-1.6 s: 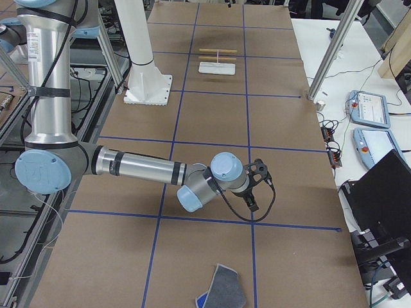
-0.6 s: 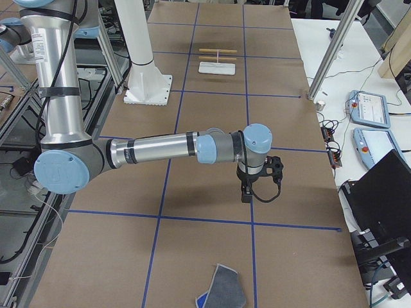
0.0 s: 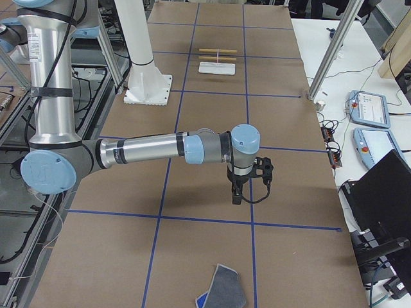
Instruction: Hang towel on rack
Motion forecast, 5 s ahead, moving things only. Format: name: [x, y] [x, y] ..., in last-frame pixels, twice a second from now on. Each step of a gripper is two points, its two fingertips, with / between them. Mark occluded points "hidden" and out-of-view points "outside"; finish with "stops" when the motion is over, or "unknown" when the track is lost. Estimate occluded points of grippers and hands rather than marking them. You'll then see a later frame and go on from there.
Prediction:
grey and blue towel: [223, 290] [223, 290] [223, 290] [223, 290] [223, 290] [223, 290] [223, 290] [224, 290] [227, 288] [244, 240] [263, 182]
robot's right gripper: [235, 179]/[235, 201] [229, 182]/[228, 203] [222, 177]/[221, 198] [215, 220]/[216, 242] [231, 253]/[232, 277] [233, 269]/[230, 291] [237, 272]/[231, 291] [236, 270]/[231, 287] [237, 274]/[236, 275] [263, 235]/[263, 236] [270, 166]/[270, 166]

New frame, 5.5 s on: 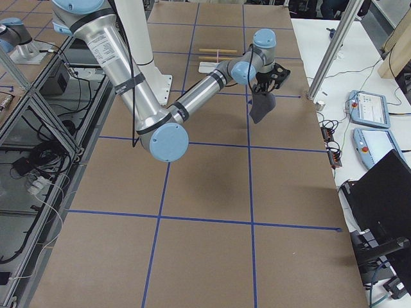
grey and blue towel: [261, 106] [257, 82] [253, 58] [252, 55] [252, 52] [252, 49] [253, 47] [253, 45] [253, 44] [252, 44] [247, 52]
robot's left gripper: outside/[247, 1] [247, 13]/[252, 15] [247, 31]/[249, 32] [247, 38]/[246, 35] [245, 42]/[244, 38] [241, 44]/[249, 37] [243, 45]/[255, 36] [242, 46]/[254, 38] [246, 46]/[252, 41] [248, 43]/[249, 43] [245, 41]/[246, 41]
robot's right gripper: [265, 96]/[265, 97] [259, 65]/[258, 65] [255, 46]/[254, 47] [254, 40]/[253, 41] [254, 39]/[253, 39] [254, 38]/[254, 38] [256, 34]/[255, 35] [257, 33]/[256, 34] [256, 31]/[255, 31] [255, 31]/[253, 33] [253, 36]/[241, 48]

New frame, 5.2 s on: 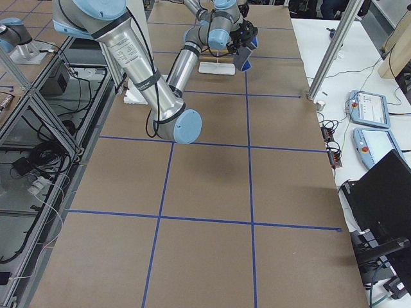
grey and blue towel: [245, 55] [238, 56] [232, 57] [226, 58] [220, 61] [214, 63] [212, 59] [211, 56] [212, 53] [213, 50] [215, 48]
robot's left gripper: [243, 40]/[244, 40] [237, 42]/[236, 42] [233, 44]/[233, 44] [224, 46]/[224, 46] [215, 54]/[215, 54] [214, 54]/[214, 53] [215, 51]/[215, 51] [219, 43]/[219, 43] [222, 37]/[222, 37] [225, 35]/[225, 35] [225, 36]/[225, 36]
robot's right gripper: [250, 41]/[238, 54] [250, 46]/[238, 60] [250, 48]/[239, 62] [251, 52]/[241, 66] [252, 53]/[241, 67] [252, 54]/[242, 68] [252, 55]/[242, 70] [252, 56]/[242, 70] [255, 59]/[244, 74] [256, 78]/[246, 92] [253, 95]/[245, 109]

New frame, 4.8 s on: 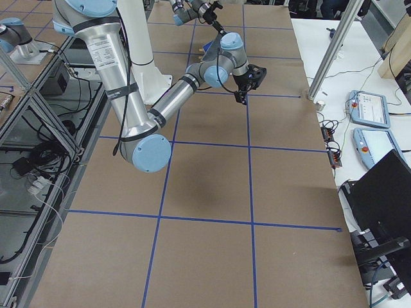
robot's left gripper: [225, 35]/[225, 35] [226, 36]/[225, 36] [227, 34]/[225, 33] [229, 29]/[227, 29] [238, 17]/[238, 19] [241, 3]/[239, 10] outside/[234, 4] outside/[229, 2] outside stops
robot's right gripper: [254, 90]/[245, 104] [251, 104]/[244, 118] [250, 109]/[243, 123] [249, 114]/[242, 128] [246, 124]/[240, 139] [242, 137]/[239, 152] [241, 155]/[240, 173] [231, 175]/[232, 195] [223, 182]/[225, 203] [228, 175]/[229, 196] [232, 170]/[232, 191]

